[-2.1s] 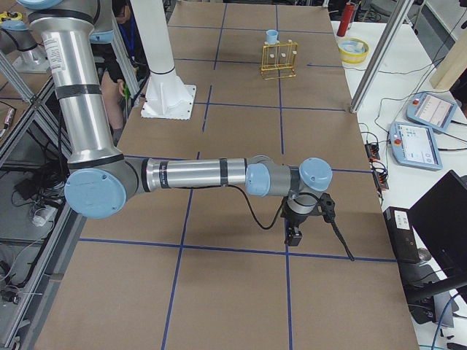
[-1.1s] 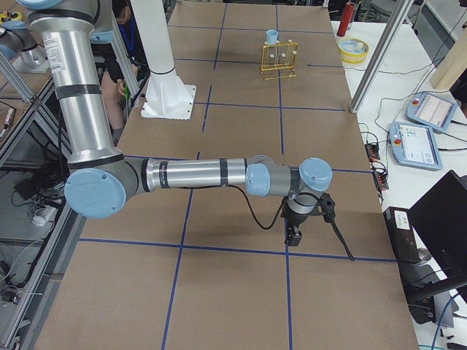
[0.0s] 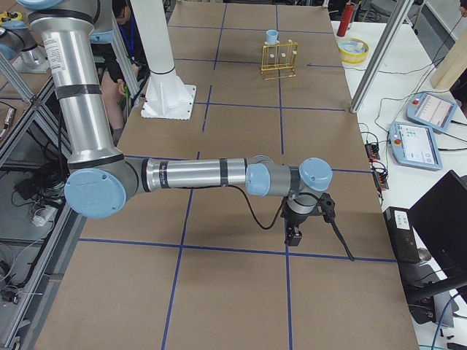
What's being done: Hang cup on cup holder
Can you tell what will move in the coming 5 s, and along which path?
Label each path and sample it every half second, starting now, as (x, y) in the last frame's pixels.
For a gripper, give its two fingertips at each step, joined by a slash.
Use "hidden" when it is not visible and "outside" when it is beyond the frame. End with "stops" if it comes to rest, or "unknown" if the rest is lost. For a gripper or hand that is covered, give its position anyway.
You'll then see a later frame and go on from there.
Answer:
robot's left gripper: outside outside outside/(277, 1) outside/(282, 7) (285, 8)/(284, 15) (277, 13)/(277, 19) (270, 15)/(271, 20) (269, 17)/(270, 23) (269, 23)/(271, 30) (269, 27)/(271, 34) (269, 30)/(270, 37)

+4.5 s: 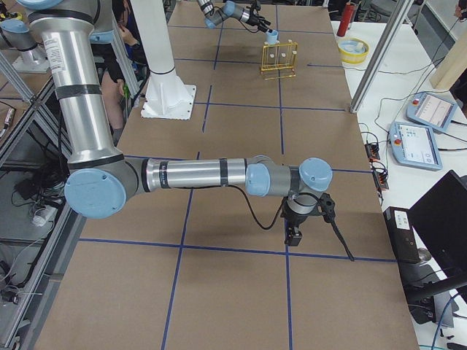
robot's left gripper: (269, 27)/(271, 34) (269, 30)/(270, 37) (268, 32)/(269, 39) (268, 35)/(269, 42) (267, 37)/(268, 45) (267, 38)/(268, 45) (272, 37)/(273, 44) (273, 38)/(275, 45) stops

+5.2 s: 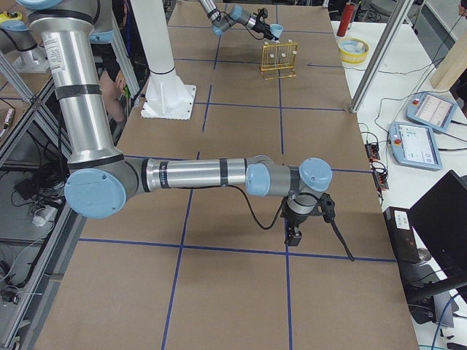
light blue cup: (276, 31) (277, 24) (277, 18) (278, 11) (276, 9) (273, 10) (268, 12) (266, 16) (265, 23) (265, 28) (266, 32)
robot's left gripper: (276, 37)/(276, 42) (278, 26)/(277, 33) (280, 19)/(278, 28) (282, 13)/(278, 23) (283, 5)/(279, 16) outside/(276, 10) (275, 1)/(272, 8) (270, 10)/(267, 15) (269, 19)/(267, 22) (270, 25)/(268, 27) (272, 31)/(270, 33)

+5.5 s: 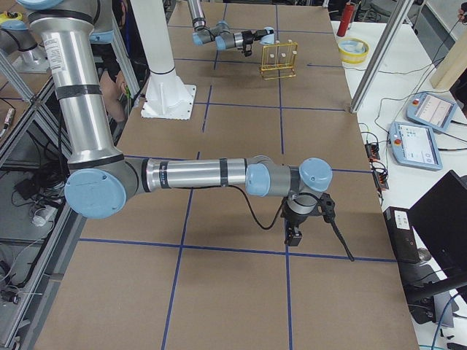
light blue cup: (267, 36) (266, 39) (266, 42) (265, 45) (267, 49) stops
robot's left gripper: (272, 34)/(270, 36) (271, 37)/(269, 39) (270, 39)/(268, 41) (269, 39)/(267, 42) (269, 38)/(267, 41) (267, 30)/(266, 35) (265, 16)/(264, 25) (263, 6)/(263, 21) (263, 10)/(262, 26) (265, 14)/(261, 27) (271, 14)/(265, 25)

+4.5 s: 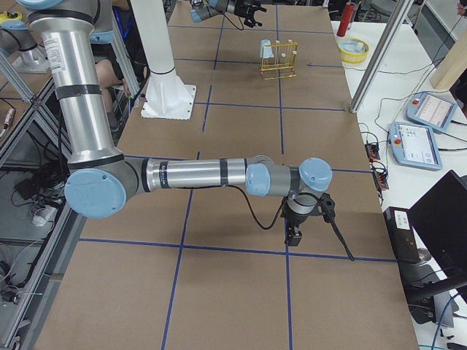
robot's left gripper: (265, 14)/(261, 27) (271, 14)/(265, 25) (270, 16)/(263, 24) (262, 15)/(259, 22) (261, 5)/(258, 12) outside/(259, 3) outside/(257, 0) outside/(259, 0) outside/(259, 1) outside/(259, 1) outside

